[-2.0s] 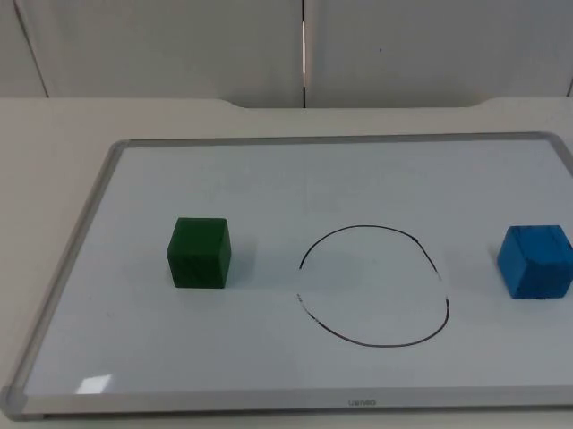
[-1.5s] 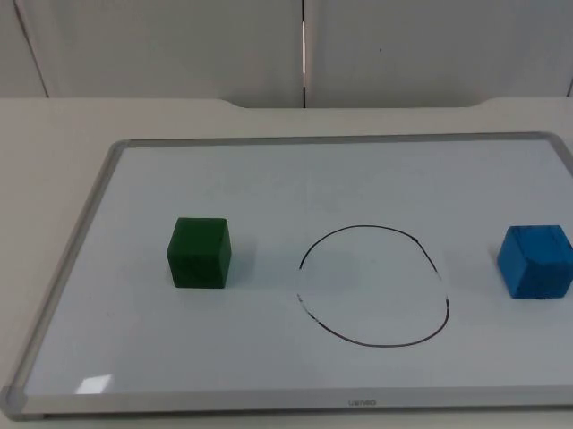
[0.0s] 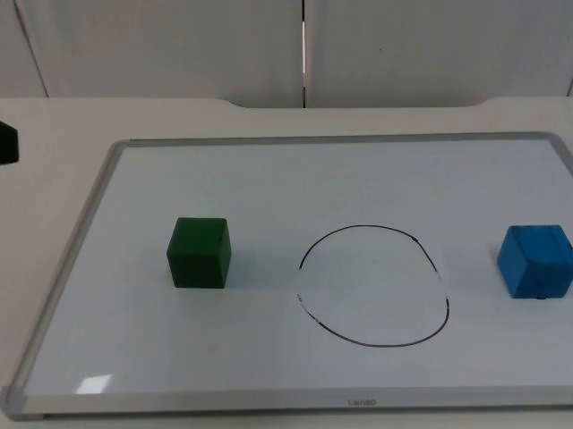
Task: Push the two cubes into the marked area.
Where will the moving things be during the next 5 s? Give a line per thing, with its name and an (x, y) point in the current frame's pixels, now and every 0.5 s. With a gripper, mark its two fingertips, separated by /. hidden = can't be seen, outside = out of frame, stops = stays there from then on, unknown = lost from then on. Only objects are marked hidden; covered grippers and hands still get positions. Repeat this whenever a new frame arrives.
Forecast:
green cube: (200, 252) (200, 252) (200, 252) (200, 252) (200, 252) (200, 252) (200, 252) (200, 252) (207, 253) (218, 254) (230, 256)
robot's left gripper: outside (21, 148)/(21, 148) (41, 169)/(41, 169) (100, 172)/(100, 172) (117, 196)/(117, 196) (140, 222)/(140, 222) (147, 255)/(147, 255) (153, 258)/(153, 258) (178, 261)/(178, 261) (186, 262)/(186, 262) (194, 259)/(194, 259)

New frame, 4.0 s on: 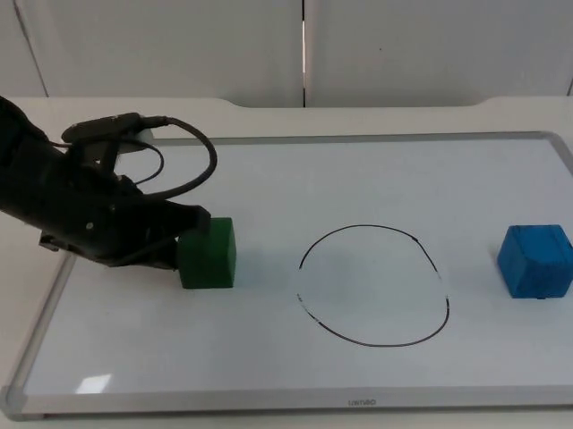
green cube: (207, 253) (218, 254) (230, 256) (238, 258) (246, 259) (259, 262) (268, 263) (270, 264) (291, 266) (310, 269) (323, 271)
robot's left gripper: (178, 261)/(178, 261) (186, 262)/(186, 262) (194, 259)/(194, 259) (205, 260)/(205, 260) (220, 265)/(220, 265) (230, 265)/(230, 265) (236, 266)/(236, 266) (241, 265)/(241, 265) (260, 280)/(260, 280) (282, 275)/(282, 275) (287, 278)/(287, 278)

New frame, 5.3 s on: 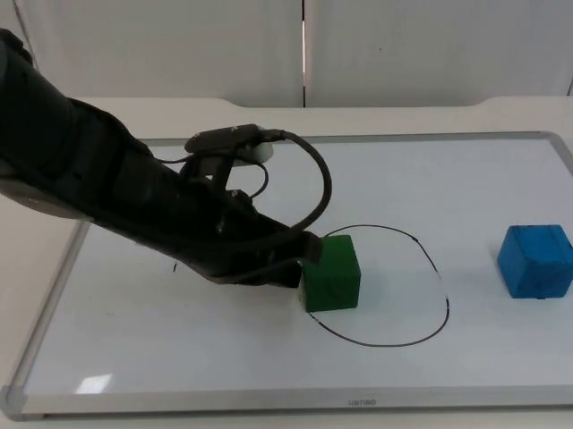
green cube: (330, 273) (340, 272) (347, 272) stops
robot's left gripper: (298, 279)/(298, 279) (308, 263)/(308, 263) (319, 263)/(319, 263) (283, 214)/(283, 214) (234, 45)/(234, 45) outside outside outside outside outside outside

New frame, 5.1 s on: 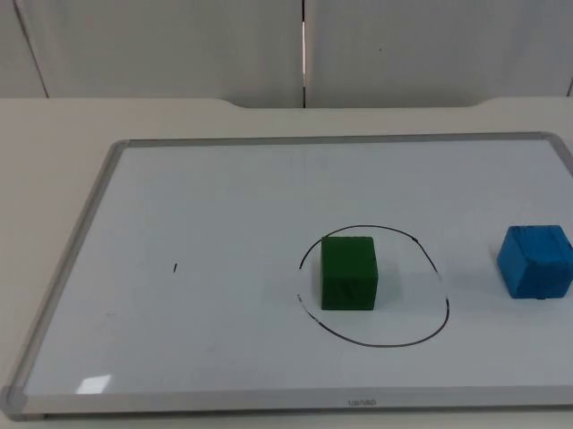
blue cube: (536, 261) (536, 261) (536, 261) (536, 261) (536, 261) (536, 261) (536, 261) (536, 261) (536, 261) (525, 262) (517, 263)

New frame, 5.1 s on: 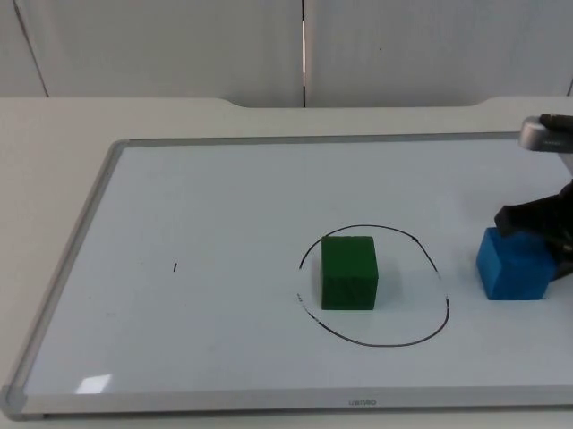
blue cube: (516, 263) (499, 265) (482, 269) (466, 273) (453, 276) (439, 279) (430, 281) (420, 282) (406, 282) stops
robot's right gripper: outside (568, 265)/(568, 265) (551, 267)/(552, 267) (514, 275)/(514, 275) (514, 282)/(514, 282) (504, 276)/(504, 276) (505, 284)/(505, 284) (476, 278)/(476, 278) (489, 221)/(489, 221) outside outside

